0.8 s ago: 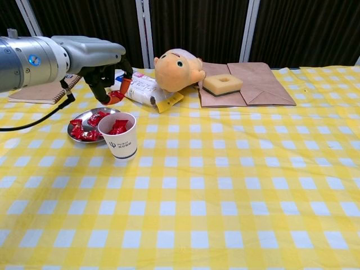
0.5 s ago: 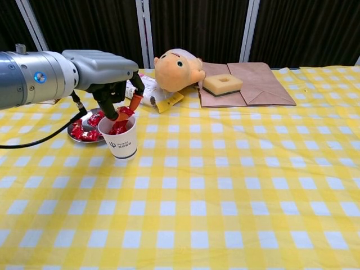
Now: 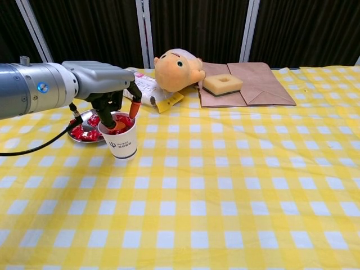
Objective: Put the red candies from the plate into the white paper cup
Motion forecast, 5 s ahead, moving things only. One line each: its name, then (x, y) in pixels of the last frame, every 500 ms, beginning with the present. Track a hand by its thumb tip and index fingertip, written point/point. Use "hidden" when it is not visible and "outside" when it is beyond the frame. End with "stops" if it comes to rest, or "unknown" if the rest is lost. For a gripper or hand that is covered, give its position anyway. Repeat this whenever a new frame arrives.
red wrapped candy: (102, 132) (102, 132) (102, 132) (102, 132) (102, 132) (102, 132) hidden hidden (114, 104) (118, 110) (119, 116)
five-fingered robot hand: (124, 125)/(132, 118) (114, 111)/(126, 93) (91, 107)/(104, 87) (82, 121)/(92, 106) (92, 132)/(100, 119) (102, 136)/(111, 124) (103, 136)/(109, 129) (105, 115)/(109, 109) (109, 105)/(112, 101) (112, 112)/(117, 107) (114, 122)/(121, 113)

